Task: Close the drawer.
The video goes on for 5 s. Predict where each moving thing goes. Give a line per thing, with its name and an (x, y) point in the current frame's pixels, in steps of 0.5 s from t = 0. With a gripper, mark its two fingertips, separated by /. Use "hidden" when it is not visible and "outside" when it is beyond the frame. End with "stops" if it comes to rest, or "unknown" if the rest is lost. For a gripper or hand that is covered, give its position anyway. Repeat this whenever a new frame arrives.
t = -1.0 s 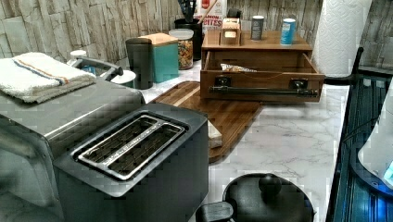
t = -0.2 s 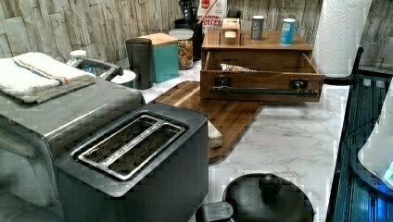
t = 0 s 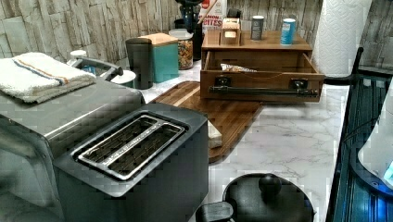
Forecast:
wooden drawer with black bar handle: (260, 77) (260, 77) (260, 77) (260, 77) (260, 77) (260, 77) (260, 77) (260, 76) (260, 74) (259, 72) (258, 68)
black robot gripper with blue fingertips: (189, 33)/(191, 31) (188, 46)/(190, 44) (196, 60)/(198, 58) (231, 102)/(233, 100) (240, 108)/(242, 106) (242, 105)/(244, 103) (253, 107)/(255, 105) (286, 115)/(287, 112) (286, 110)/(288, 107) (276, 101)/(278, 98) (269, 91)/(270, 89)

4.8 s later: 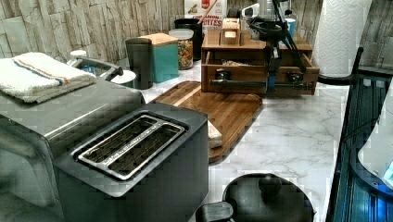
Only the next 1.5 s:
wooden drawer with black bar handle: (259, 71) (256, 64) (255, 60) (254, 57)
black robot gripper with blue fingertips: (270, 95)/(271, 93) (267, 85)/(269, 82) (264, 79)/(266, 76) (262, 75)/(264, 72)

